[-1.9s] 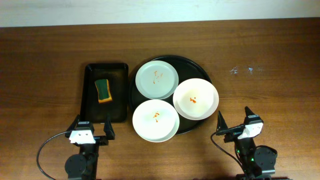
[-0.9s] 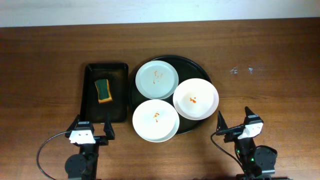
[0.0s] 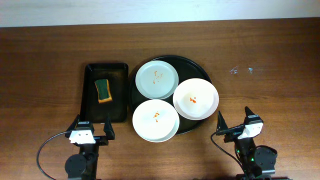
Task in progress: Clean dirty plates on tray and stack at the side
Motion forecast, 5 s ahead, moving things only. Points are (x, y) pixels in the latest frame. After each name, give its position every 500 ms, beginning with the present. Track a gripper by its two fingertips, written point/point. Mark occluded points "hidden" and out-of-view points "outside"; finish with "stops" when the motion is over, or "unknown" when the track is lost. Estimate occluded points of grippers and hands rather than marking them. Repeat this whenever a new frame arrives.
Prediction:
green and yellow sponge: (103, 91) (103, 91) (103, 91) (103, 91) (103, 91) (103, 91) (103, 91) (103, 91) (103, 91) (103, 91) (112, 89)
robot's left gripper: (80, 116)/(107, 114) (80, 116)/(107, 114) (80, 116)/(107, 114) (77, 109)/(105, 107) (76, 92)/(104, 90) (79, 93)/(106, 91) (79, 93)/(106, 91) (82, 91)/(108, 88) (86, 74)/(107, 71) (99, 89)/(112, 87) (104, 90)/(104, 90)
robot's right gripper: (220, 112)/(245, 108) (223, 112)/(248, 110) (216, 109)/(240, 107) (211, 107)/(233, 106) (212, 102)/(234, 102) (214, 104)/(221, 106) (214, 105)/(216, 105) (220, 100)/(221, 100) stops

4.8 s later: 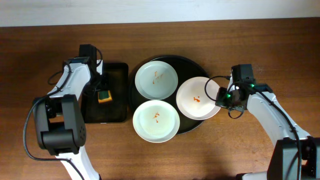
green and yellow sponge: (103, 91) (124, 86) (153, 82) (189, 92) (206, 105) (206, 102) (205, 97) (202, 94) (196, 94) (190, 99) (194, 101)
robot's left gripper: (99, 90)/(108, 89) (108, 82)/(108, 82) (150, 80)/(150, 80) (201, 89)/(201, 89) (208, 100)/(208, 100) (207, 97)/(207, 97) (208, 93)/(208, 93) (204, 89)/(204, 89) (199, 89)/(199, 89) (194, 91)/(194, 91) (198, 95)/(198, 95)
robot's right gripper: (221, 102)/(221, 102) (221, 102)/(221, 102) (221, 103)/(221, 103) (221, 101)/(221, 101) (221, 100)/(221, 100) (223, 102)/(223, 102) (223, 103)/(223, 103) (223, 104)/(223, 104) (222, 103)/(222, 103) (220, 101)/(230, 105) (220, 105)/(226, 108)

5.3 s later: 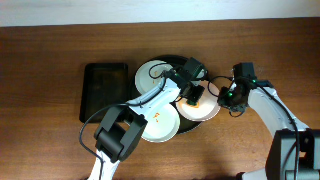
green and yellow sponge: (194, 100) (194, 101) (198, 101) (192, 96) (187, 96) (180, 89) (154, 79) (129, 73) (118, 74) stops
pale pink plate: (198, 100) (198, 100) (200, 99) (200, 99) (200, 100) (206, 98) (207, 88) (207, 77) (227, 68) (258, 68) (262, 74)
robot's left gripper: (197, 95)/(197, 95) (196, 94)/(197, 95) (206, 98)/(206, 98) (193, 89)/(193, 89) (185, 93)/(185, 93) (181, 85)/(181, 85) (158, 66)/(158, 66) (124, 69)/(124, 69) (119, 70)/(119, 70) stops
robot's right gripper: (220, 103)/(225, 105) (219, 105)/(219, 105) (221, 106)/(221, 106) (221, 107)/(221, 107) (221, 107)/(221, 107) (228, 104)/(229, 104) (235, 86)/(235, 86) (232, 74)/(232, 74) (228, 74)/(228, 74) (292, 82)/(292, 82) (289, 93)/(289, 93)

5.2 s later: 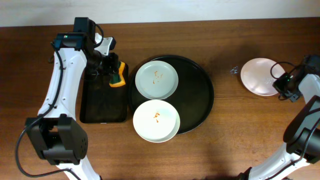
green and yellow sponge: (118, 75) (114, 78) (112, 80) (111, 81) (121, 80) (124, 79) (124, 79) (124, 79) (142, 77) (185, 93) (193, 101)
pale pink plate: (263, 77) (255, 76) stops
cream white plate: (157, 121) (157, 121) (157, 121) (158, 119) (172, 116) (194, 106) (197, 103) (195, 102) (196, 101) (192, 103) (192, 103)
pale blue plate: (157, 80) (157, 80) (157, 80) (158, 79) (166, 76) (167, 75) (166, 75) stops
robot's left gripper: (118, 72)/(118, 72) (115, 74)/(115, 74) (111, 77)/(111, 77) (111, 77)/(111, 77) (125, 76)/(125, 76) (125, 75)/(125, 75) (125, 75)/(125, 75) (125, 75)/(125, 75) (145, 73)/(145, 73) (196, 93)/(196, 93) (199, 102)/(199, 102)
robot's right gripper: (279, 90)/(279, 90) (270, 79)/(281, 87) (180, 120)/(189, 117) (178, 123)/(178, 123) (196, 106)/(196, 106) (219, 102)/(219, 102) (216, 106)/(231, 113) (214, 113)/(215, 113) (217, 109)/(217, 109) (213, 109)/(213, 109) (213, 109)/(213, 109)

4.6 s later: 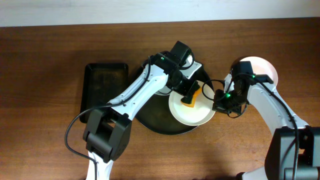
green and yellow sponge: (191, 96) (193, 102) (185, 101) (188, 91) (189, 93) (176, 88) (184, 88) (199, 96) (197, 99) (182, 96) (156, 97)
cream white plate: (192, 103) (192, 103) (192, 105) (191, 106) (191, 108) (192, 109) (198, 107) (201, 106) stops
robot's left gripper: (194, 94)/(194, 94) (200, 101)/(200, 101) (193, 91)/(193, 91) (188, 91)/(188, 91) (193, 86)/(193, 86) (191, 98)/(191, 98) (187, 80)/(187, 80) (203, 98)/(203, 98) (205, 92)/(205, 92) (185, 91)/(185, 91) (119, 78)/(119, 78)
robot's right gripper: (213, 109)/(213, 109) (213, 109)/(213, 109) (213, 109)/(213, 109) (213, 109)/(213, 109) (213, 110)/(213, 110) (214, 111)/(214, 111) (222, 110)/(222, 110) stops

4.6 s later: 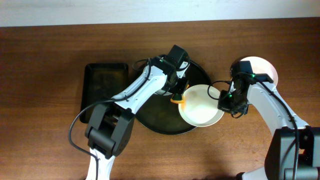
green and yellow sponge: (179, 96) (150, 97) (122, 99) (110, 97) (110, 94) stops
cream white plate: (202, 105) (202, 106) (202, 106) (203, 100) (206, 90) (205, 82) (213, 67) (232, 69) (253, 75) (257, 76) (257, 76)
robot's left gripper: (181, 91)/(181, 91) (112, 87)/(112, 87) (106, 84)/(106, 84) (111, 87)/(111, 87) stops
robot's right gripper: (224, 110)/(224, 110) (224, 111)/(224, 111) (224, 111)/(224, 111) (224, 111)/(224, 111) (231, 89)/(231, 89) (217, 79)/(217, 79) (227, 64)/(227, 64) (256, 69)/(256, 69) (277, 75)/(277, 75) (257, 90)/(257, 90) (230, 92)/(230, 92)

